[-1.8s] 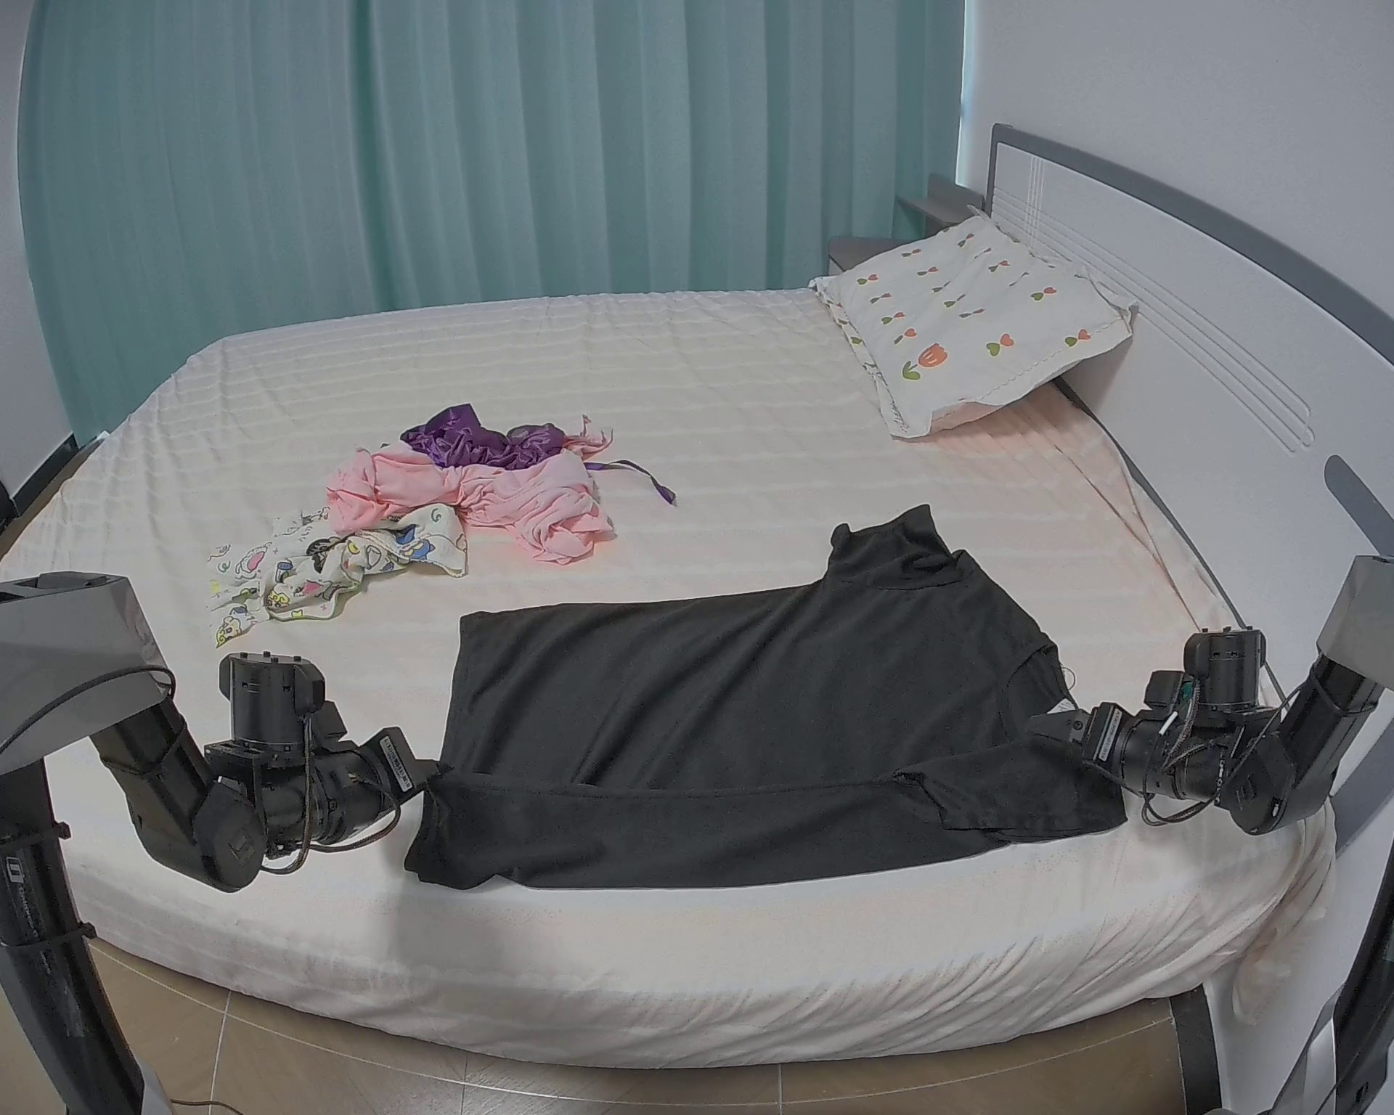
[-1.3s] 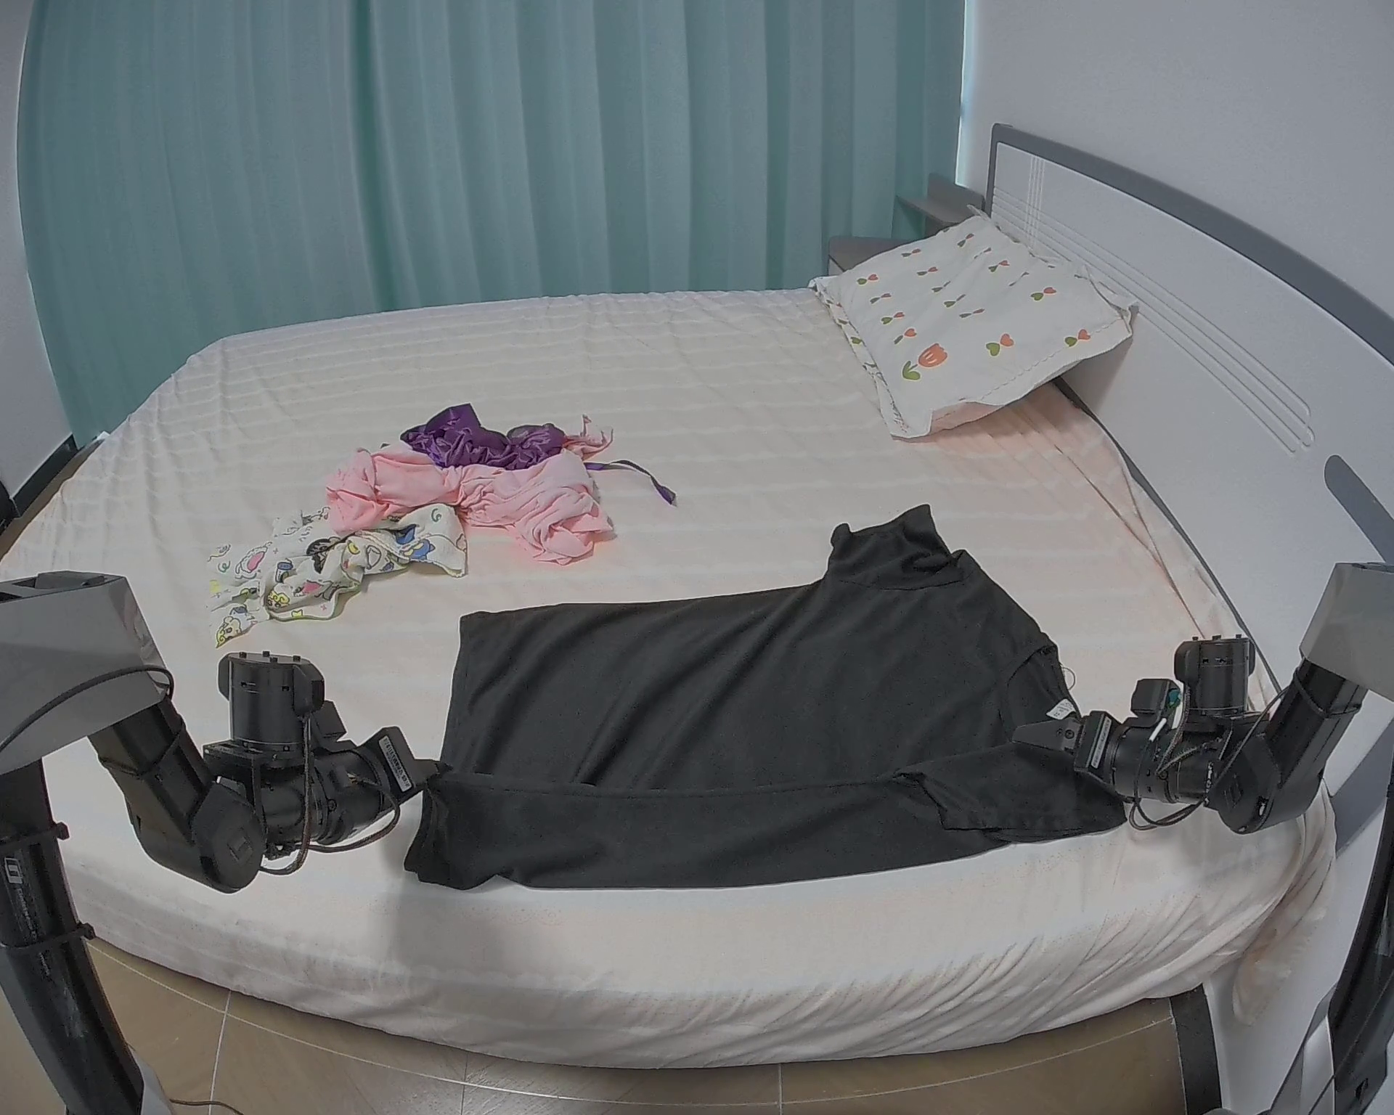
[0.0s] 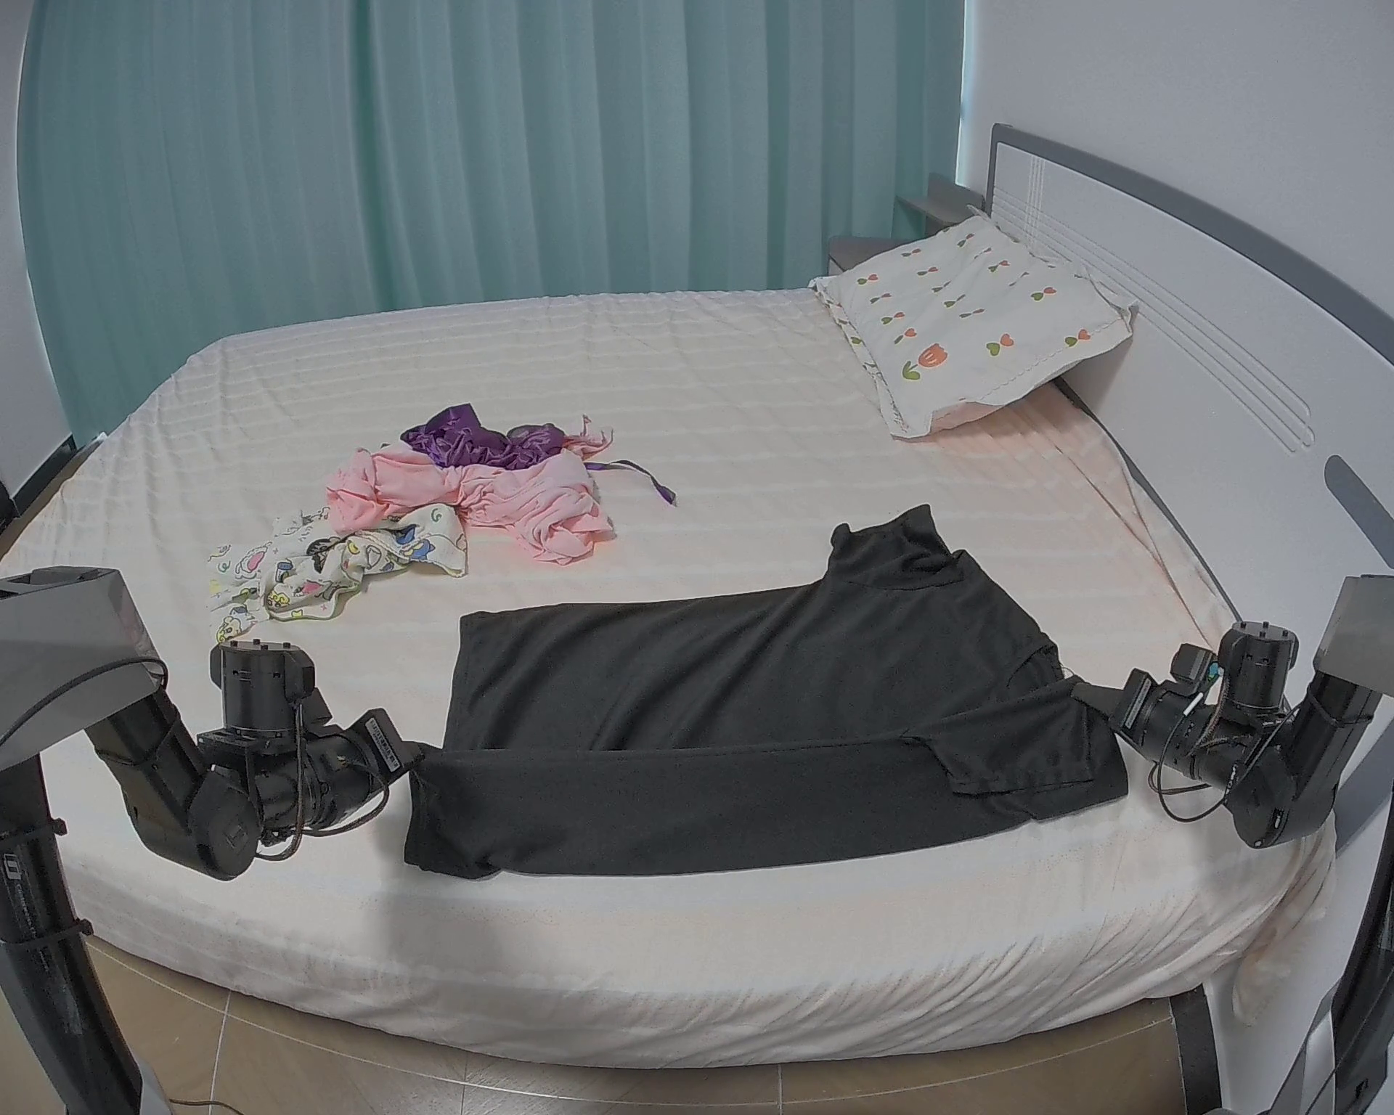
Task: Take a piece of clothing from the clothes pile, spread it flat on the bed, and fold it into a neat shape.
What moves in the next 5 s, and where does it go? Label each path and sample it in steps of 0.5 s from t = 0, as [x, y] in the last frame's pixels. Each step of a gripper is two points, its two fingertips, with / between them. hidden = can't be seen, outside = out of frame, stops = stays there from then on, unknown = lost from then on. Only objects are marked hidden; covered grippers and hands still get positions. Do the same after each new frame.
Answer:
black T-shirt: [775, 714] [777, 711] [778, 708] [778, 706] [778, 706] [778, 706] [778, 706] [775, 692] [773, 680] stops
robot's left gripper: [412, 753]/[416, 750] [419, 746]/[422, 743] [427, 750]/[430, 747] [432, 738]/[435, 735] [436, 744]/[439, 741] [415, 774]/[465, 714] [401, 769]/[433, 693] [384, 762]/[411, 681] stops
robot's right gripper: [1080, 689]/[1083, 691] [1075, 680]/[1077, 683] [1072, 684]/[1075, 686] [1066, 693]/[1069, 695] [1061, 690]/[1064, 693] [1049, 669]/[1093, 710] [1075, 620]/[1118, 677] [1031, 706]/[1079, 772] [1012, 677]/[1053, 751] [1007, 681]/[1048, 754] [995, 685]/[1035, 758]

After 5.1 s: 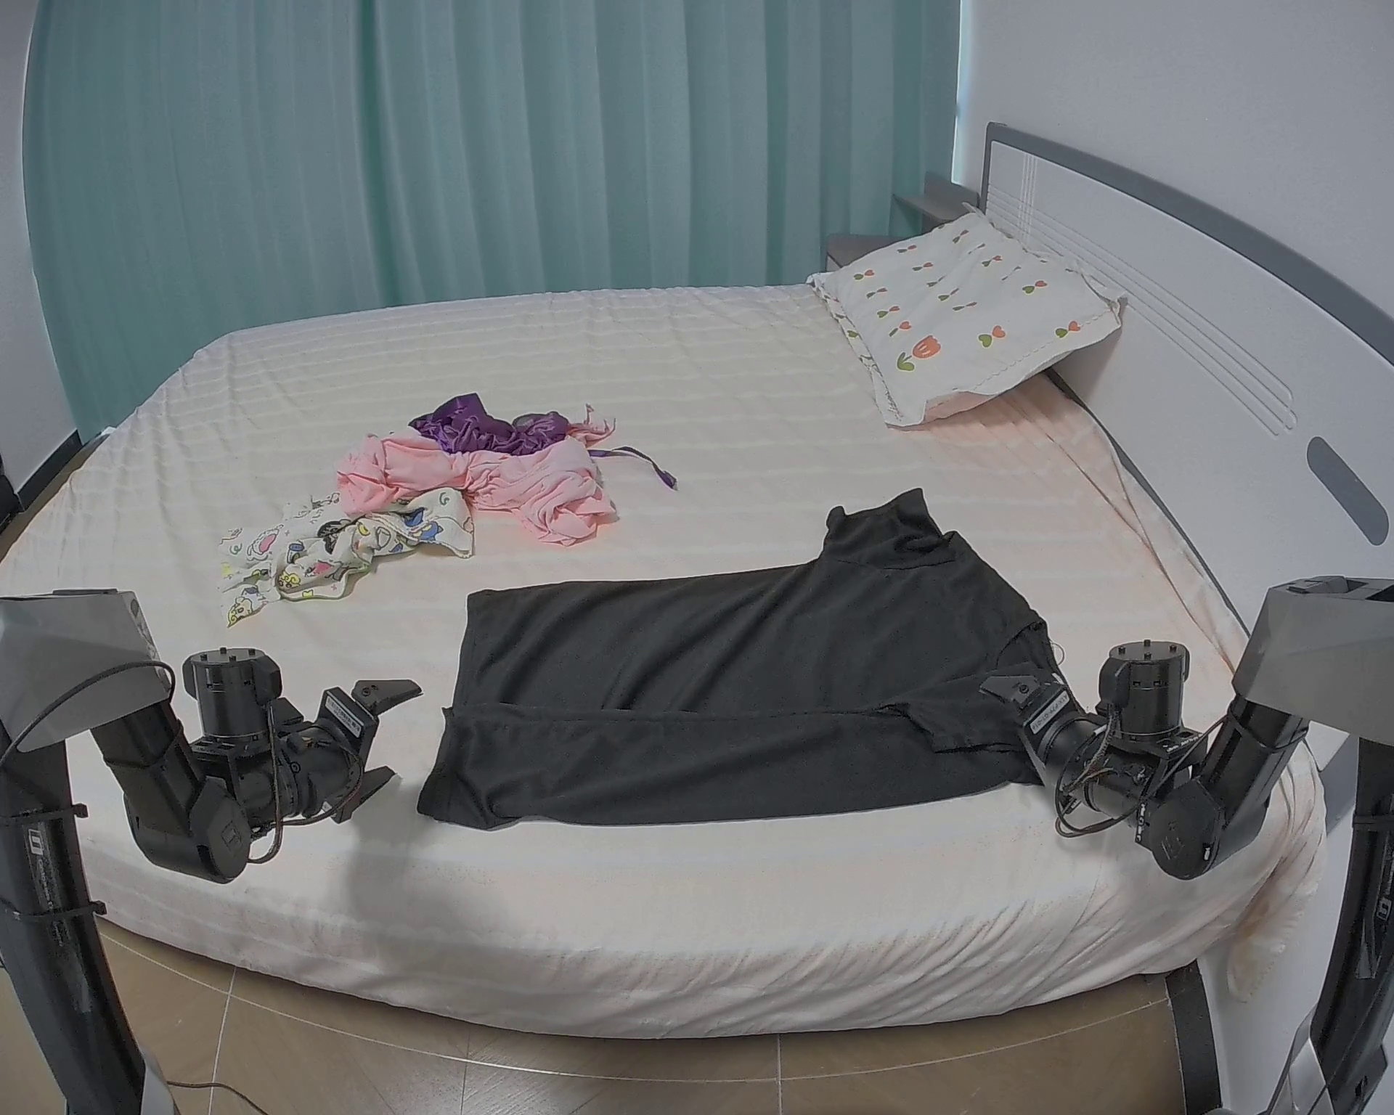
robot's right gripper: [988, 685]/[1028, 759] [993, 710]/[1011, 743] [1010, 719]/[1012, 723] [1020, 726]/[1022, 731] [1020, 748]/[1022, 752] [999, 713]/[1048, 781] [1027, 662]/[1070, 733] [1012, 661]/[1050, 730] [1009, 652]/[1044, 719] [1040, 617]/[1065, 688] [1056, 625]/[1080, 697]

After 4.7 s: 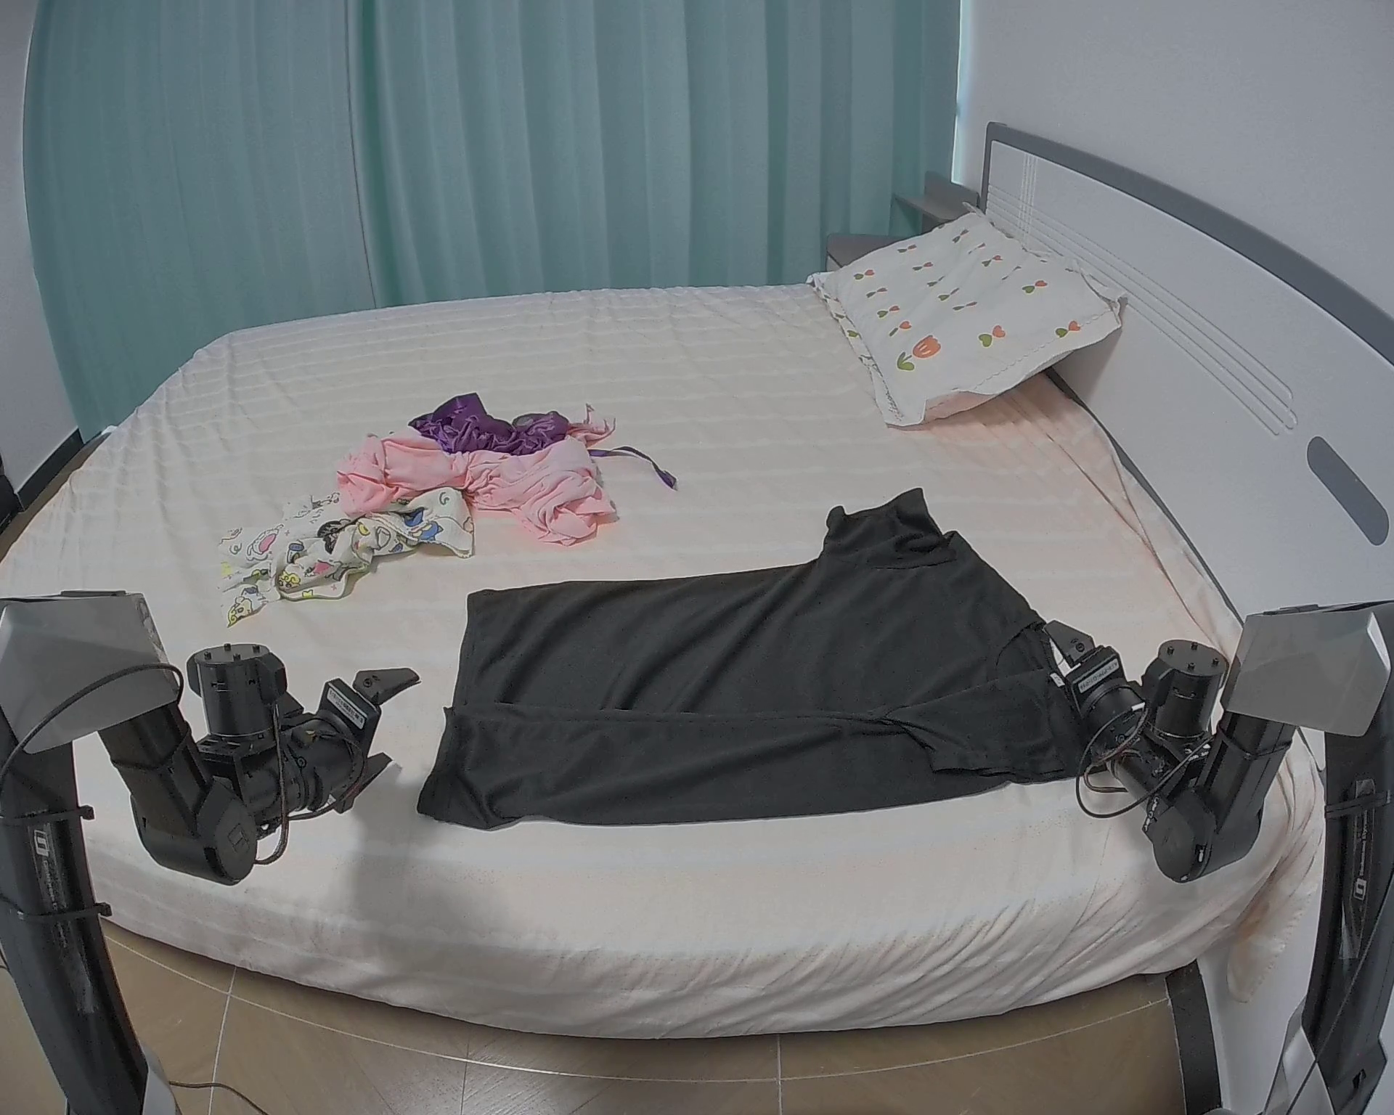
black T-shirt: [773, 679] [776, 723] [778, 753] [776, 758] [765, 765] [745, 782] [747, 821] stops
robot's left gripper: [387, 756]/[414, 678] [386, 757]/[414, 679] [388, 759]/[415, 682] [388, 757]/[415, 680] [387, 752]/[414, 675] [376, 740]/[403, 664] [371, 746]/[405, 672] [365, 731]/[420, 670] [373, 727]/[435, 680] [383, 741]/[444, 693] [393, 743]/[455, 695]
robot's right gripper: [1051, 627]/[1075, 698] [1056, 622]/[1080, 694] [1054, 622]/[1078, 695] [1054, 622]/[1078, 694] [1052, 621]/[1077, 693] [1052, 621]/[1077, 693] [1048, 628]/[1074, 700] [1037, 656]/[1067, 725] [1035, 670]/[1067, 739] [1027, 677]/[1060, 745] [1021, 680]/[1055, 749]

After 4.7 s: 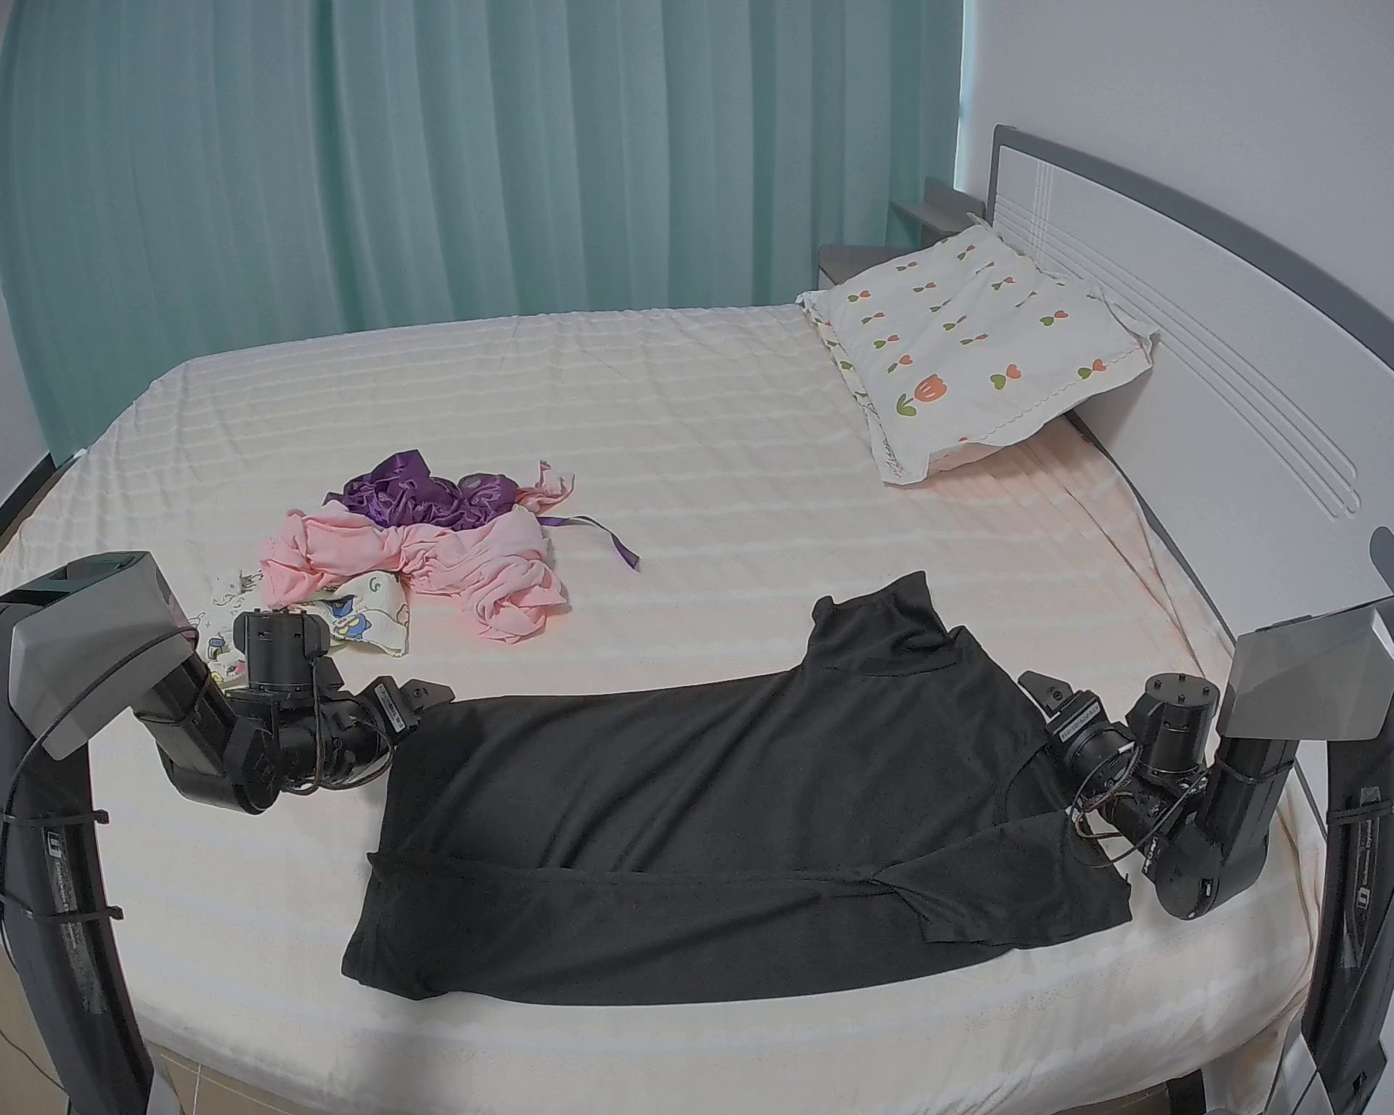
robot's left gripper: [390, 744]/[452, 696] [396, 744]/[456, 692] [398, 728]/[458, 674] [403, 724]/[462, 672] [422, 688]/[426, 685] [417, 675]/[420, 672] [415, 691]/[419, 688] [420, 687]/[424, 684] [424, 678]/[428, 675] stops
robot's right gripper: [1026, 677]/[1059, 746] [1019, 682]/[1053, 750] [1014, 688]/[1049, 756] [1011, 692]/[1047, 759] [1009, 693]/[1045, 760] [1010, 693]/[1046, 760] [1008, 675]/[1052, 734] [985, 634]/[1043, 681] [949, 630]/[1013, 658] [918, 627]/[980, 648] [950, 638]/[953, 639]

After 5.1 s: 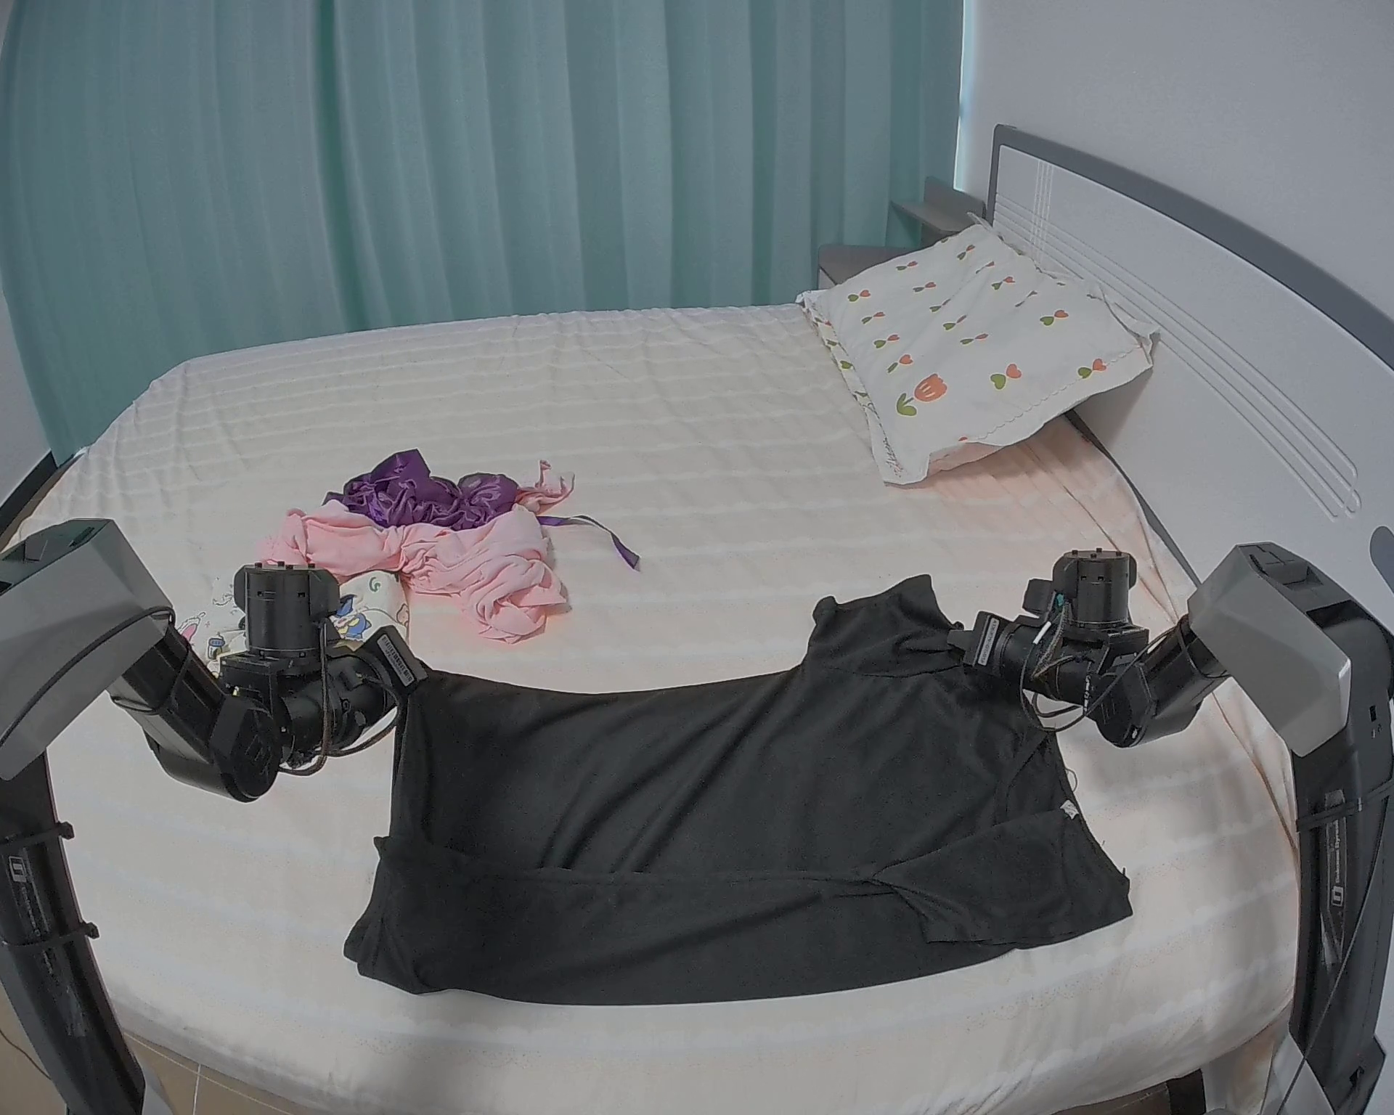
black T-shirt: [743, 817] [732, 810] [728, 804] [726, 796] [723, 793] [724, 800] [726, 835] [730, 862] stops
robot's left gripper: [413, 674]/[417, 671] [375, 662]/[378, 659] [371, 664]/[374, 660] [356, 651]/[359, 647] [345, 639]/[348, 635] [345, 653]/[349, 650] [344, 698]/[348, 695] [353, 776]/[357, 773] [361, 817]/[365, 815] [328, 853]/[390, 797] [314, 807]/[346, 719]
robot's right gripper: [954, 636]/[958, 637] [980, 596]/[983, 597] [1011, 577]/[1014, 579] [1029, 582]/[1032, 584] [1013, 562]/[1016, 564] [1029, 578]/[1032, 580] [1049, 652]/[1052, 654] [1057, 741]/[1060, 742] [1055, 798]/[1060, 800] [1038, 764]/[1097, 788] [1004, 712]/[1051, 749]

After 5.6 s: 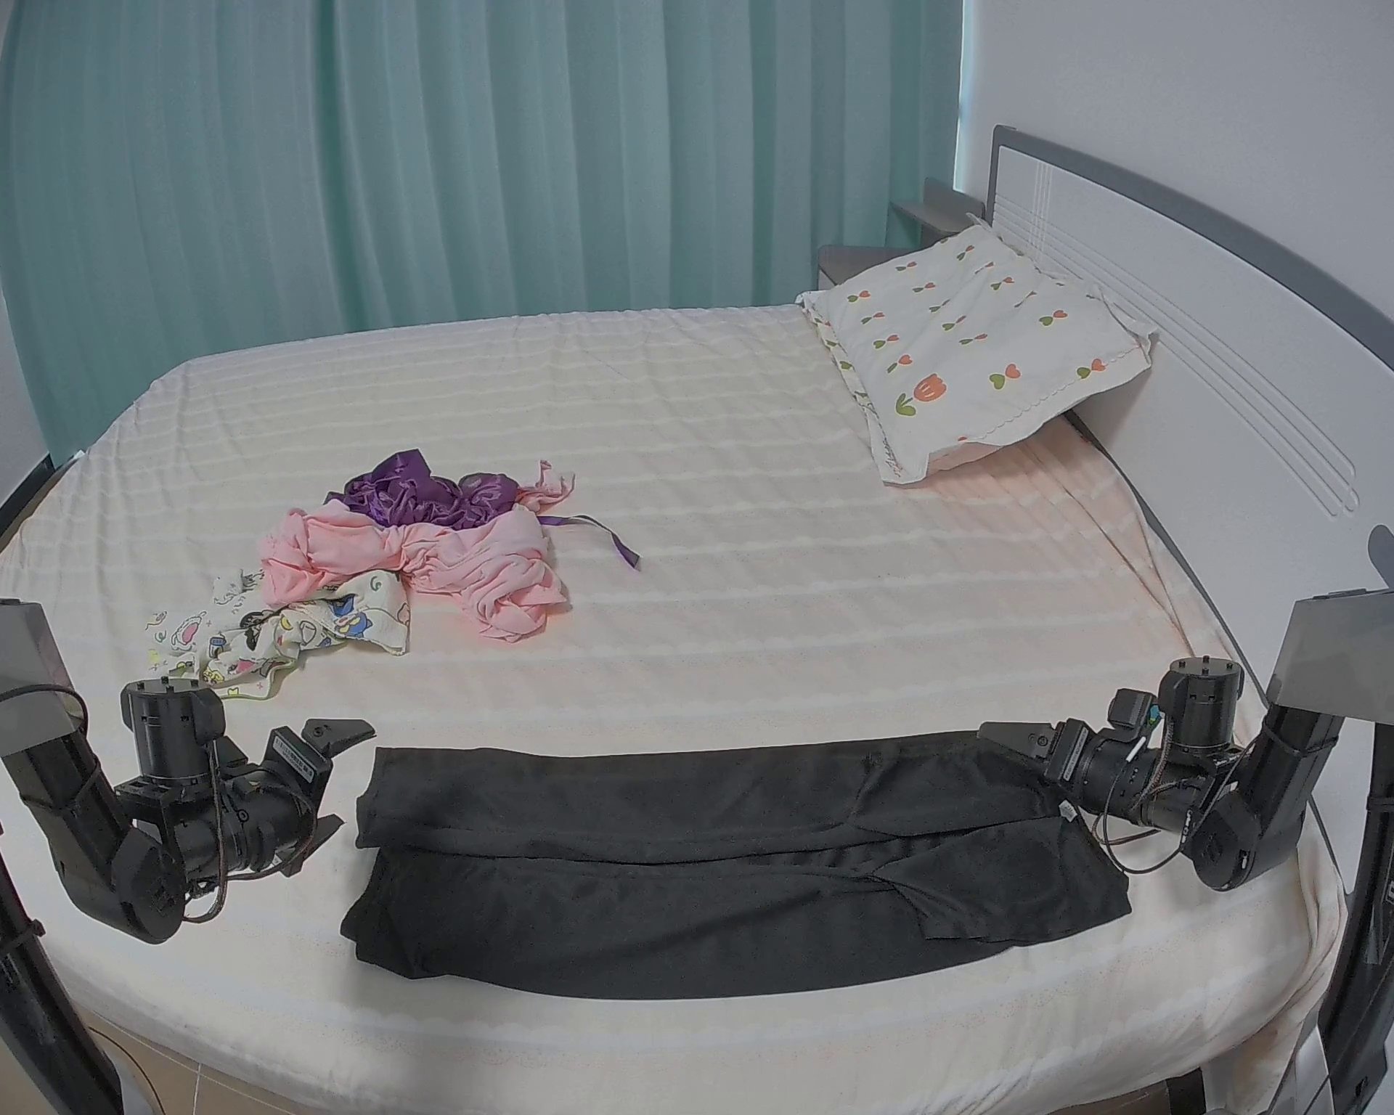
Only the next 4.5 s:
black T-shirt: [730, 865] [730, 865] [730, 865] [730, 865] [730, 862] [732, 860] [732, 860] [732, 858] [732, 845] [732, 823]
robot's left gripper: [341, 818]/[372, 731] [344, 826]/[376, 740] [351, 835]/[385, 749] [354, 839]/[389, 755] [356, 833]/[389, 750] [358, 841]/[391, 758] [358, 842]/[392, 760] [358, 841]/[392, 759] [355, 834]/[390, 753] [355, 822]/[390, 742]
robot's right gripper: [983, 727]/[1030, 763] [1013, 774]/[1016, 776] [1019, 783]/[1023, 786] [991, 730]/[1036, 766] [967, 721]/[1005, 752] [994, 729]/[996, 732] [988, 713]/[992, 716] [994, 683]/[1035, 721] [1039, 644]/[1068, 698] [1037, 641]/[1066, 696]

